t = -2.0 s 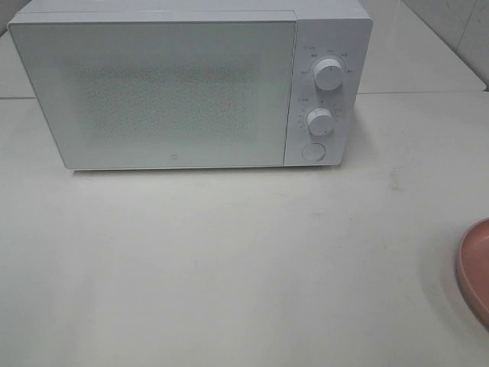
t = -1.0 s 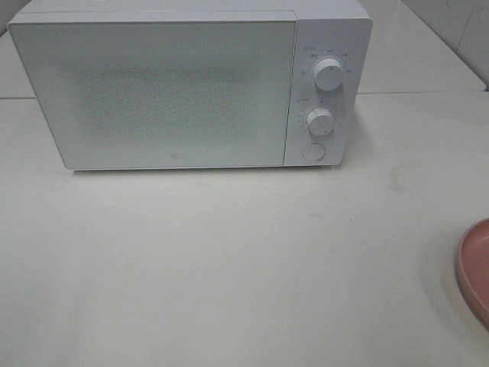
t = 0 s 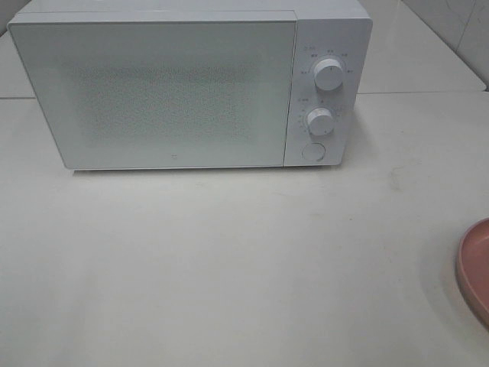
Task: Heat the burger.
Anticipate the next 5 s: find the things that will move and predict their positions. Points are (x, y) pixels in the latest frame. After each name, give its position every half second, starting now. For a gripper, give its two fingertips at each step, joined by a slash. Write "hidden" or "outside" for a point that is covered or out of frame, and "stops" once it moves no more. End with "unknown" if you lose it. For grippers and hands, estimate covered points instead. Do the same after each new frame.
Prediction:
black gripper: outside outside outside (449, 104)/(454, 96) (403, 122)/(409, 114) (361, 150)/(367, 144) (342, 174)/(348, 170) (322, 163)/(329, 160) (313, 158)/(319, 156) (325, 155)/(329, 157) (339, 158)/(341, 163)

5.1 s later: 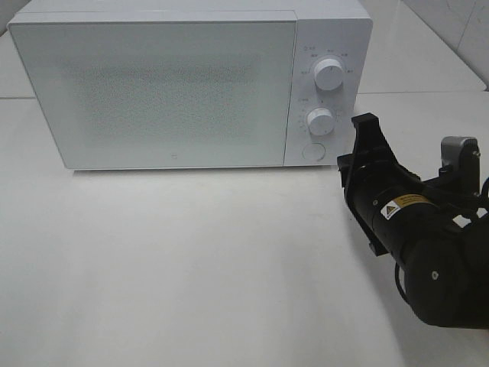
white microwave door: (164, 95) (164, 95) (164, 95) (164, 95) (164, 95) (164, 95) (163, 98) (154, 115) (145, 131) (114, 154) (105, 162)
black gripper: (342, 158)/(343, 164) (325, 166)/(326, 172) (312, 169)/(313, 175) (315, 157)/(316, 163) (314, 151)/(315, 157) (314, 150)/(315, 155) (314, 149)/(314, 154) (312, 148)/(312, 154) stops

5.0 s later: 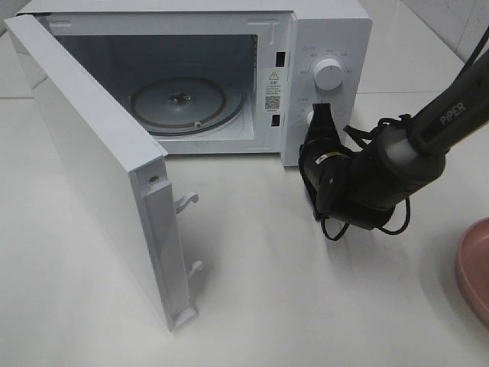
black gripper: (309, 148)/(310, 153) (311, 143)/(312, 149) (309, 151)/(311, 157) (309, 170)/(313, 174) (350, 203)/(354, 200) (413, 236)/(423, 229) (437, 260)/(462, 251) (431, 279)/(469, 265) (428, 295)/(470, 275) (443, 296)/(474, 280) (465, 294)/(481, 281)

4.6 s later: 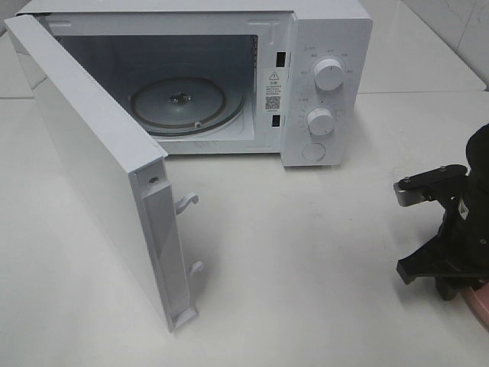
pink plate: (483, 271) hidden hidden hidden hidden (481, 225) (463, 220) (433, 216) (395, 213) (351, 206) (305, 201)
burger: hidden hidden hidden hidden hidden hidden hidden hidden (403, 179) (350, 172) (298, 166)
black gripper: (446, 297)/(475, 281) (469, 293)/(483, 281) (481, 287)/(485, 277) (476, 277)/(480, 265) (471, 266)/(475, 254) (461, 259)/(466, 245) (441, 252)/(446, 237) (416, 237)/(420, 219) (394, 219)/(397, 200) (369, 204)/(372, 185) (333, 195)/(333, 176)

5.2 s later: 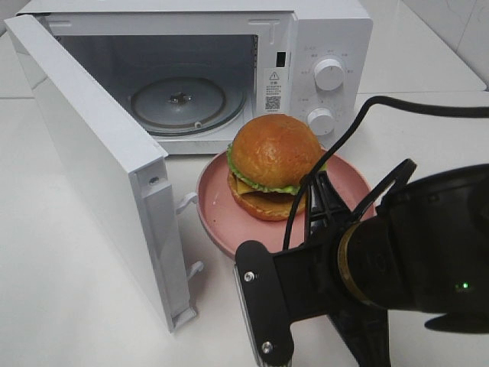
pink plate: (286, 202) (267, 188) (270, 191) (263, 187) (252, 179) (232, 166) (214, 154) (202, 142) (190, 123) (185, 111) (186, 105)
burger: (275, 167) (251, 152) (251, 158) (244, 155) (235, 147) (214, 138) (196, 128) (188, 120) (178, 100) (176, 84) (178, 76)
black gripper: (318, 193)/(318, 174) (303, 173)/(301, 154) (307, 170)/(307, 152) (306, 159)/(305, 142) (298, 154)/(297, 137) (270, 141)/(269, 125) (244, 128)/(242, 112) (231, 118)/(229, 104) (217, 100)/(215, 86) (208, 87)/(207, 74) (204, 81)/(202, 69)

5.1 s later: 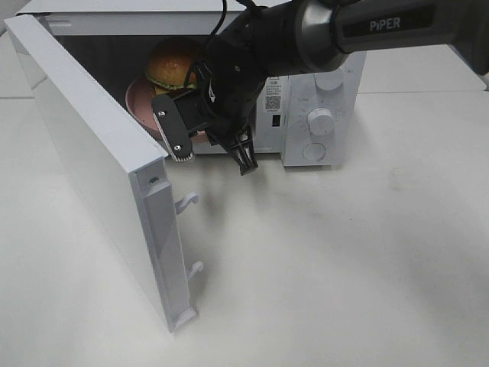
black gripper: (203, 80)/(202, 68) (201, 80)/(199, 67) (198, 92)/(195, 56) (203, 110)/(202, 50) (221, 127)/(224, 44) (264, 149)/(272, 55) (315, 170)/(306, 107) (386, 201)/(357, 158) (455, 221)/(415, 171) outside outside

